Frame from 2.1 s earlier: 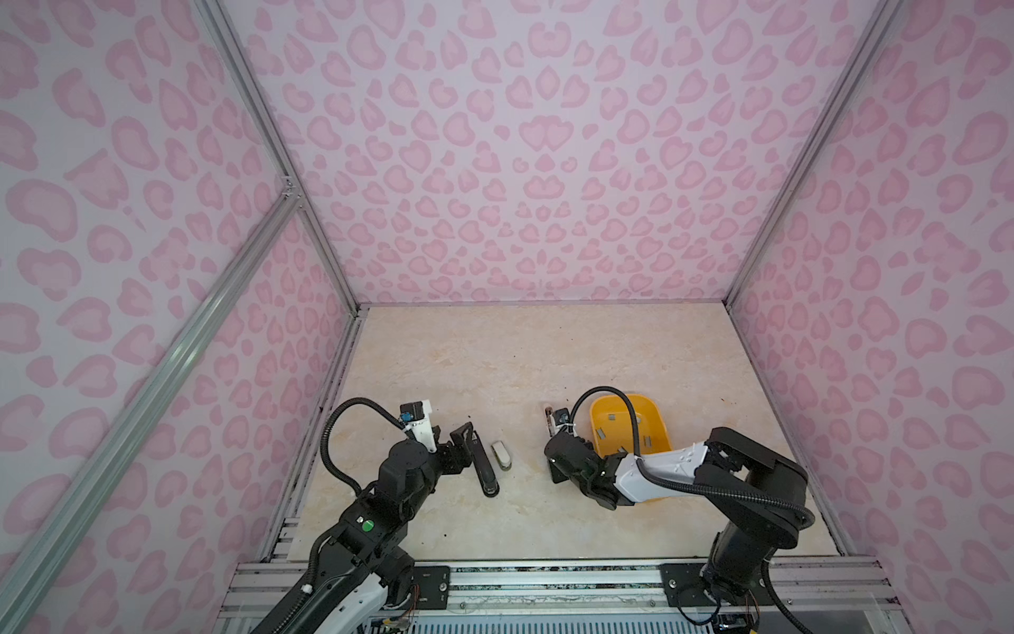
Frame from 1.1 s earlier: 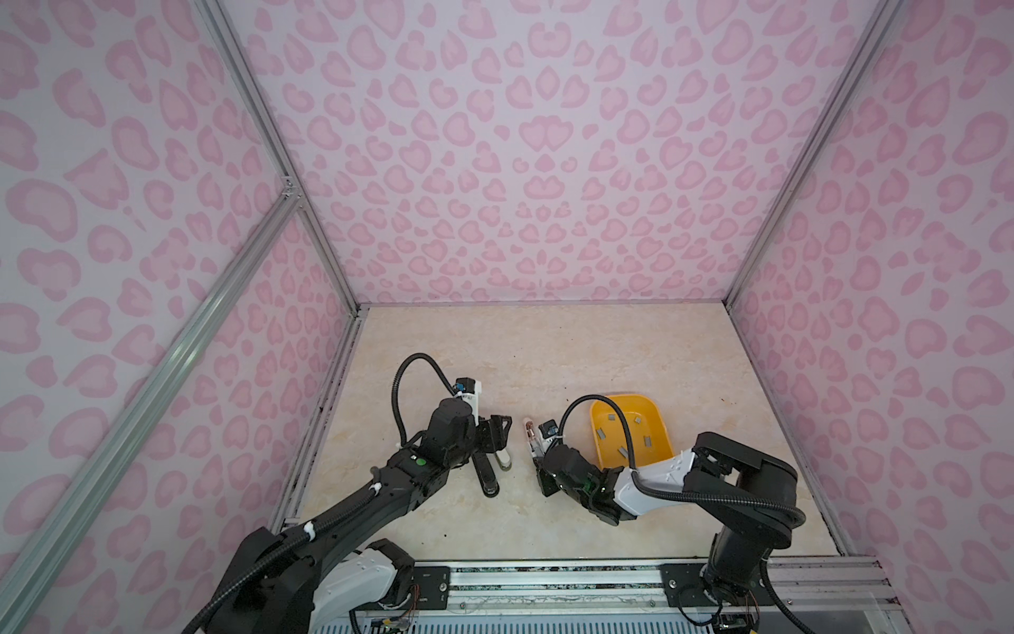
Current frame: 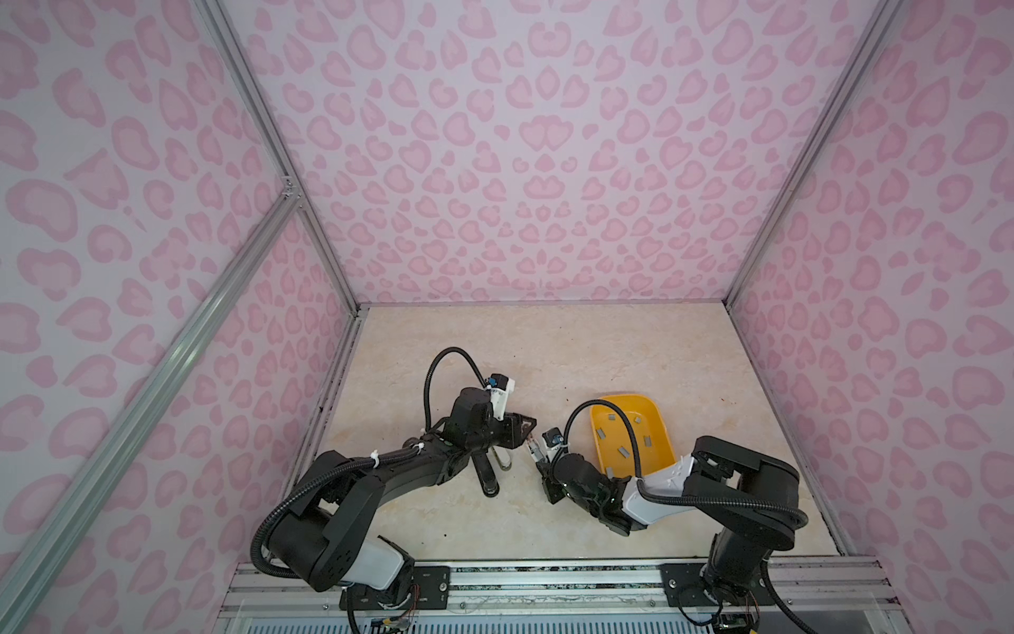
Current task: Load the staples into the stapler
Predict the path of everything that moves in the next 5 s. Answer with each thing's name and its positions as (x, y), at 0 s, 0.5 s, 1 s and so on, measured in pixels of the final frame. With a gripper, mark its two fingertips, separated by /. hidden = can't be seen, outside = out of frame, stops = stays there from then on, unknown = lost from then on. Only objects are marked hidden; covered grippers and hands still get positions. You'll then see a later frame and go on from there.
robot's left gripper: (524, 421)/(537, 424) (530, 432)/(541, 437) (499, 406)/(515, 409) (493, 406)/(511, 408) (518, 419)/(532, 421) (537, 437)/(548, 443) (539, 442)/(549, 450) (525, 440)/(536, 449) (500, 433)/(516, 442) stops

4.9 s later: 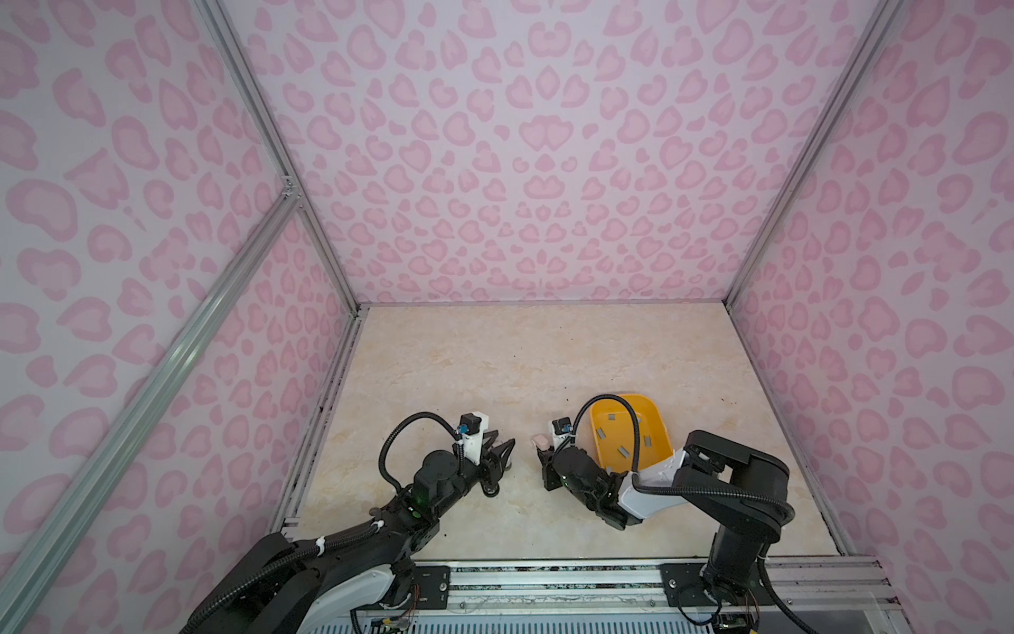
robot's left gripper: (498, 433)/(514, 442) (498, 430)/(514, 439) (497, 429)/(513, 439) (497, 430)/(514, 439) (500, 432)/(516, 442) (495, 428)/(513, 437) (454, 420)/(485, 424) (430, 421)/(464, 416) (417, 408)/(456, 401) (362, 428)/(405, 406) (355, 433)/(394, 413)
robot's right gripper: (539, 453)/(548, 450) (536, 445)/(553, 438) (542, 440)/(552, 437) (537, 442)/(545, 440) (538, 440)/(545, 440) (534, 438)/(552, 434) (535, 454)/(549, 450) (531, 443)/(539, 441) (541, 404)/(572, 401) (684, 398)/(709, 413) (658, 426)/(678, 443)

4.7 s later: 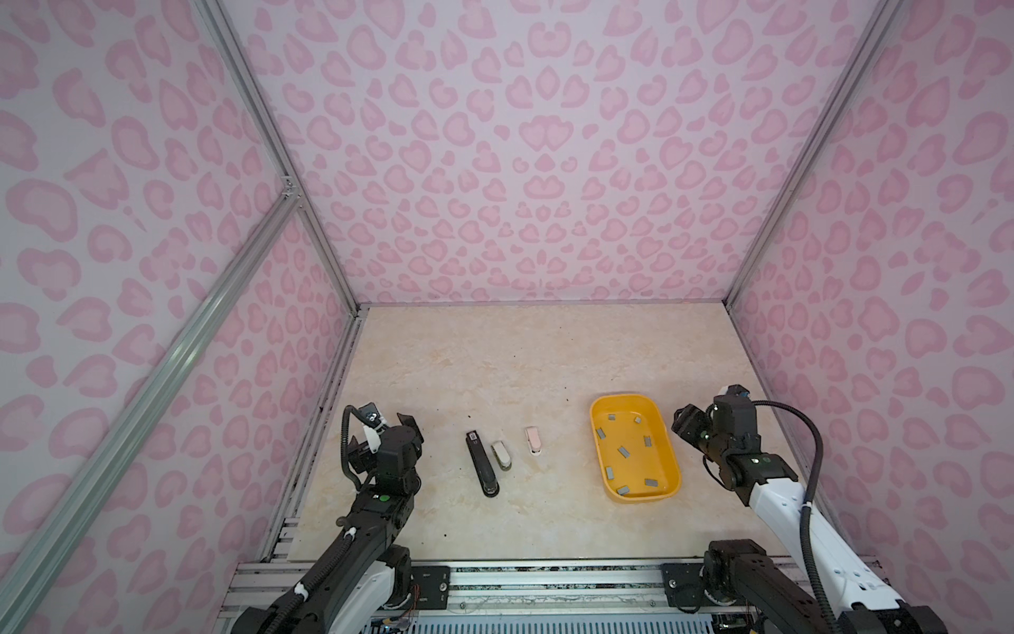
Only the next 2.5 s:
yellow tray of staples: (632, 447) (621, 446) (610, 445) stops
robot's left gripper: (356, 437)/(398, 416) (358, 421)/(397, 403) (368, 400)/(407, 387) (385, 394)/(423, 388) stops
robot's right gripper: (676, 413)/(700, 429) (642, 429)/(660, 444) (633, 410)/(654, 424) (692, 387)/(727, 402) (685, 390)/(723, 398) (674, 384)/(715, 391)

